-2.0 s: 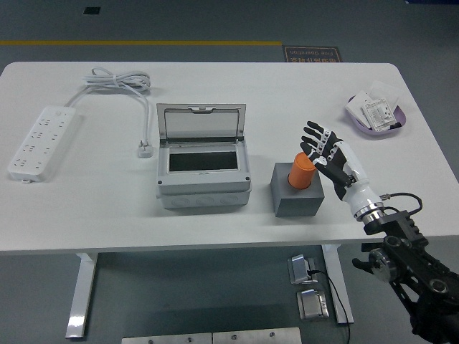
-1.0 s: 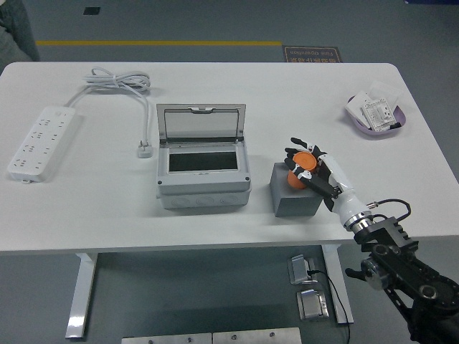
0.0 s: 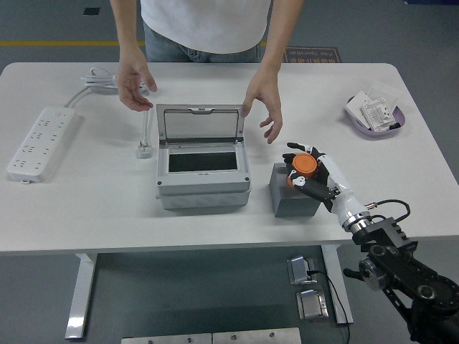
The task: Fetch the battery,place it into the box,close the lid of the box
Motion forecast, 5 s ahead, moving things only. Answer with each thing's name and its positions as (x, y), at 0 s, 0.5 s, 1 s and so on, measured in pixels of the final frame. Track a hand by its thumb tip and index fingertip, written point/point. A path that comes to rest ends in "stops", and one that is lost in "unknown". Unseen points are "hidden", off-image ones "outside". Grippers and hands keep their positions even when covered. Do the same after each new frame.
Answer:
orange cylindrical battery: (302, 171) (309, 167) (301, 152) (258, 144) (227, 147) (225, 148) (225, 147) (211, 164) hidden hidden hidden
transparent hinged box lid: (202, 123) (202, 123) (204, 124) (206, 126) (209, 128) stops
black and white robot hand: (291, 175)/(288, 145) (297, 166)/(291, 141) (283, 149)/(278, 131) (240, 151)/(229, 137) (209, 159)/(199, 148) (207, 161)/(198, 151) (206, 158)/(196, 144) (196, 153)/(193, 131) (197, 139)/(196, 116) (204, 90)/(201, 70) (212, 92)/(214, 76)
human hand on the left: (155, 90)/(151, 107) (170, 125)/(156, 143) (175, 134)/(159, 152) (177, 136)/(161, 154) (180, 138)/(164, 156) stops
human hand on the right: (243, 115)/(269, 142) (229, 127)/(251, 148) (230, 132)/(250, 151) (233, 134)/(252, 153) (236, 136)/(255, 155) stops

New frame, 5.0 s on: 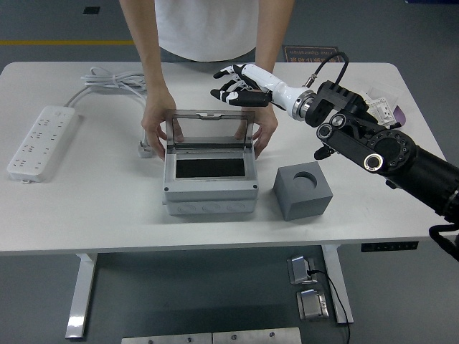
transparent hinged box lid: (210, 129) (210, 130) (210, 145) (209, 154) (209, 161) stops
black and white robot hand: (212, 92)/(214, 76) (209, 123)/(211, 106) (205, 143)/(204, 123) (205, 155)/(205, 134) (226, 151)/(221, 131) (273, 135)/(267, 110) (352, 130)/(339, 95) (362, 137)/(342, 105) (362, 140)/(341, 109) (362, 143)/(342, 111) (365, 141)/(345, 110)
human hand on the left: (181, 140)/(164, 157) (181, 140)/(164, 157) (180, 139)/(164, 157) (173, 124)/(160, 146) (135, 81)/(126, 105) (36, 31)/(23, 34) outside outside outside outside outside
human hand on the right: (237, 138)/(255, 157) (237, 138)/(255, 157) (237, 137)/(256, 157) (239, 134)/(258, 153) (242, 127)/(262, 148) outside outside outside outside outside outside

